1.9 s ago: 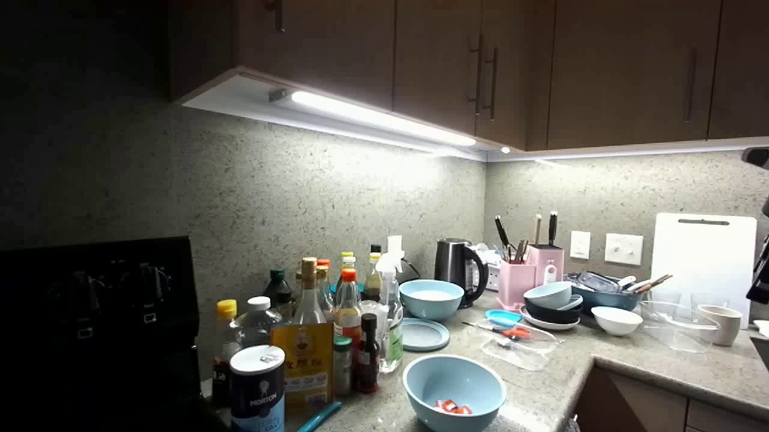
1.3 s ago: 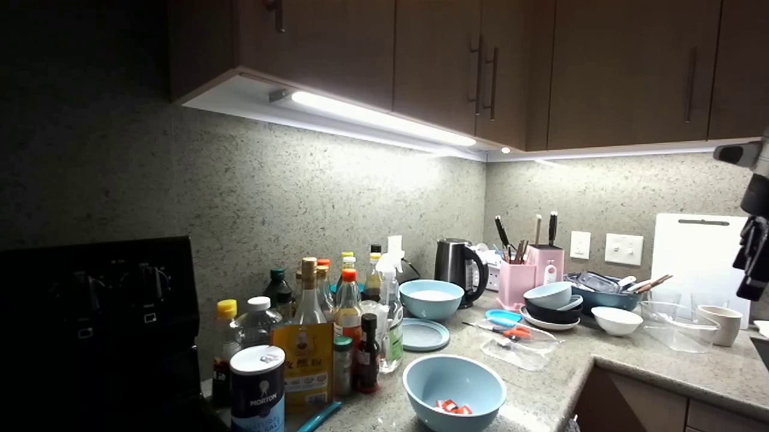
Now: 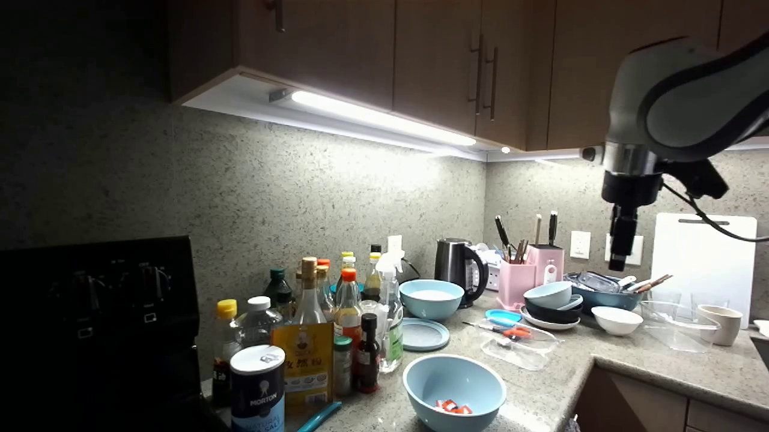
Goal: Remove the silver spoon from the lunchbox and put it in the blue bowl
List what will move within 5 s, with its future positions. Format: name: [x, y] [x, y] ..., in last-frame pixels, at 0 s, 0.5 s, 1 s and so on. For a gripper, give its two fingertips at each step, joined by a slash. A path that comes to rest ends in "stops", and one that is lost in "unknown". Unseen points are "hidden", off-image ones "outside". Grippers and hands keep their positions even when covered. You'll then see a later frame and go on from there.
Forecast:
gripper: [617, 245]/[616, 268] [586, 254]/[582, 276] [583, 269]/[577, 290] [558, 287]/[552, 307] [551, 289]/[545, 309] [557, 305]/[551, 324] [553, 324]/[549, 341] [566, 323]/[559, 338] [572, 318]/[565, 332] [575, 328]/[568, 342] [574, 340]/[571, 350]

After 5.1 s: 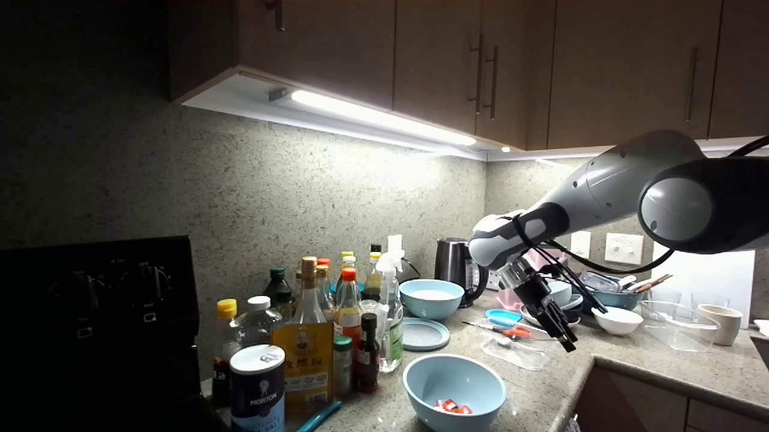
silver spoon: [527, 342] [527, 342] [527, 343] [526, 343] [520, 343] [518, 334] [517, 310] [530, 301] [532, 303] [523, 317] [506, 329]
gripper: [574, 341]/[571, 350] [570, 338]/[569, 345] [567, 338]/[565, 350] [566, 347]/[565, 356] [563, 346]/[563, 349] [559, 338]/[559, 341] [553, 310]/[552, 312] [568, 300]/[567, 302] [574, 302]/[573, 304] [565, 310]/[565, 313] [548, 311]/[549, 315]

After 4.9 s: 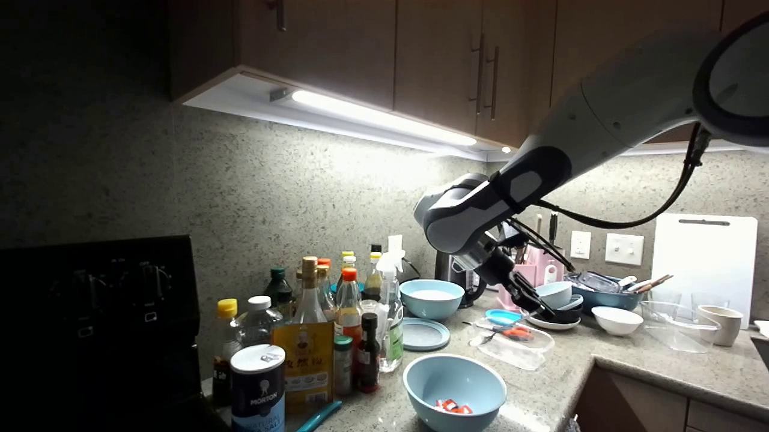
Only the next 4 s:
silver spoon: [507, 328] [501, 337] [494, 346] [487, 355] [476, 365] [472, 375] stops
gripper: [549, 312]/[550, 316] [549, 307]/[550, 311] [548, 314]/[551, 318] [531, 320]/[535, 324] [513, 331]/[517, 336] [503, 335]/[511, 344] [494, 319]/[510, 340] [514, 293]/[528, 321] [516, 294]/[530, 322]

